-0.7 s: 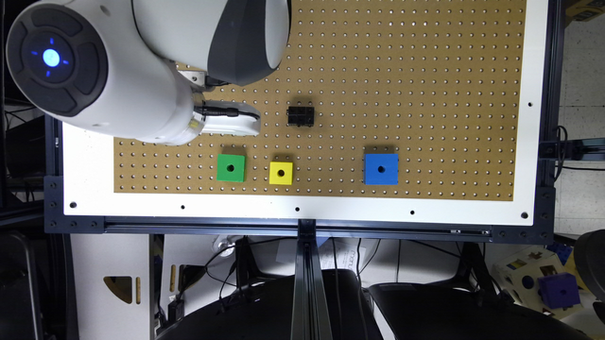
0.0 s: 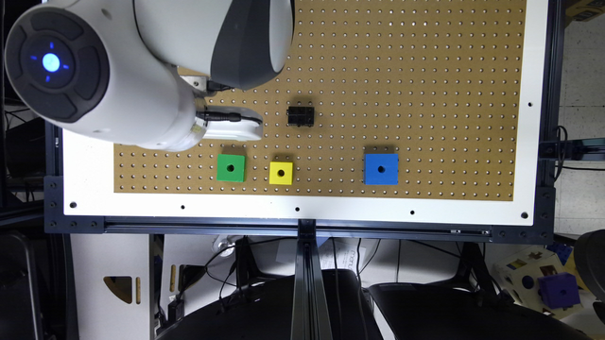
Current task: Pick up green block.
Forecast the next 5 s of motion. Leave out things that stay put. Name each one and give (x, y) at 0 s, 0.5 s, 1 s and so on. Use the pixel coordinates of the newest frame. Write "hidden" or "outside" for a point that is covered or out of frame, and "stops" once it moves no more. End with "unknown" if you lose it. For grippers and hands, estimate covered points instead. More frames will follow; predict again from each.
gripper: (214, 133) (216, 150) (221, 151) (223, 156) (227, 164) (230, 171) (231, 169) (227, 170) stops

